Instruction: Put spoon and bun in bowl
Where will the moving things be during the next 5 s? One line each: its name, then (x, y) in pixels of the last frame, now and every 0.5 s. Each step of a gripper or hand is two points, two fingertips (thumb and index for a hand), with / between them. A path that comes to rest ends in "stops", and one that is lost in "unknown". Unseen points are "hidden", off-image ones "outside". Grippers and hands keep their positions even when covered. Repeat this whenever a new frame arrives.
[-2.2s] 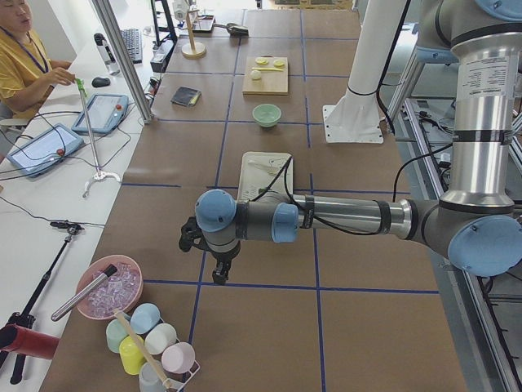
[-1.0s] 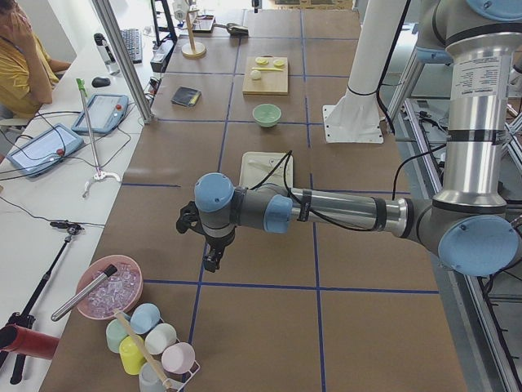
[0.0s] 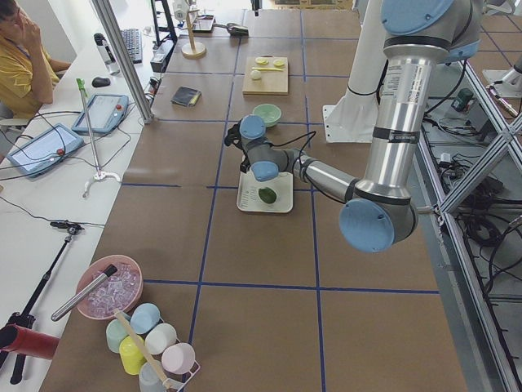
white spoon: hidden (260, 164) (259, 159) (256, 151) (255, 134) (254, 114) (254, 105) (255, 110) hidden hidden hidden
human hand (person's right) on the left: (18, 20)/(17, 10) (19, 20)/(18, 10) (20, 21)/(18, 11) (21, 22)/(18, 12) (26, 25)/(23, 17) (31, 30)/(32, 23) (33, 32)/(35, 25) (29, 30)/(34, 22) (28, 29)/(32, 21) (28, 30)/(29, 23) (27, 29)/(27, 21)
robot's left gripper: (247, 170)/(258, 153) (256, 172)/(265, 158) (260, 171)/(265, 163) (261, 163)/(263, 160) (251, 123)/(252, 120) (253, 109)/(255, 106) (254, 111)/(258, 102) (246, 114)/(254, 99) (234, 127)/(244, 113) stops
robot's right gripper: (257, 17)/(254, 11) (258, 17)/(255, 11) (258, 18)/(255, 12) (258, 19)/(256, 13) (258, 19)/(255, 13) (257, 19)/(254, 13) (257, 21)/(254, 15) (255, 37)/(251, 32) (251, 60)/(251, 55) (255, 73)/(256, 66) (256, 76)/(256, 69)

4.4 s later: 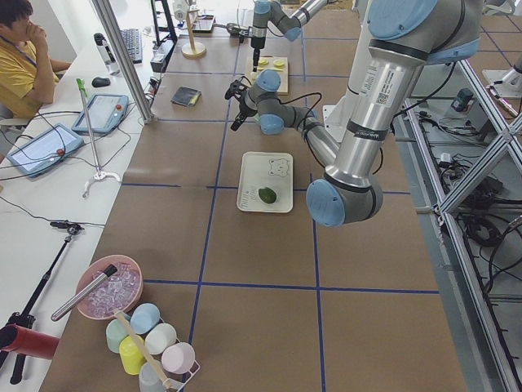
white round bun: (255, 74) (255, 74) (255, 74) hidden hidden hidden hidden hidden hidden hidden (270, 115)
robot's left gripper: (233, 129)/(243, 115) (233, 129)/(243, 115) (233, 129)/(243, 115) (233, 129)/(243, 114) (234, 128)/(244, 114) (237, 129)/(248, 114) (237, 128)/(247, 113) (236, 129)/(247, 114) (236, 129)/(246, 115) (236, 149)/(247, 135) (219, 187)/(236, 174)
robot's right gripper: (255, 72)/(255, 65) (256, 76)/(256, 69) (256, 77)/(257, 71) (257, 78)/(257, 74) (253, 78)/(253, 77) (259, 89)/(259, 88) (271, 103)/(271, 102) (272, 106)/(273, 104) (271, 107)/(273, 104) (263, 91)/(265, 88) (251, 50)/(252, 47)

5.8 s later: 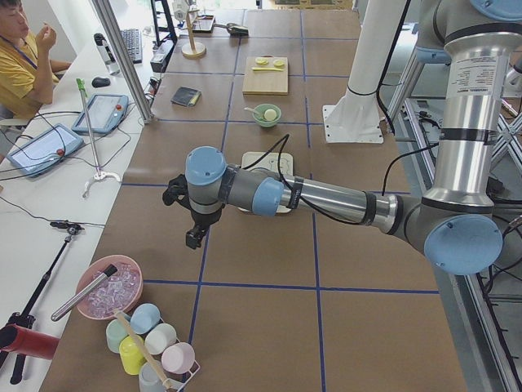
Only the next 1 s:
human hand (person's right) on the left: (42, 29)/(45, 23) (47, 40)/(53, 39) (52, 51)/(60, 55)
robot's left gripper: (196, 246)/(214, 223) (219, 280)/(233, 254) (221, 279)/(234, 252)
robot's right gripper: (256, 6)/outside (268, 7)/(265, 1) (267, 8)/(264, 2)

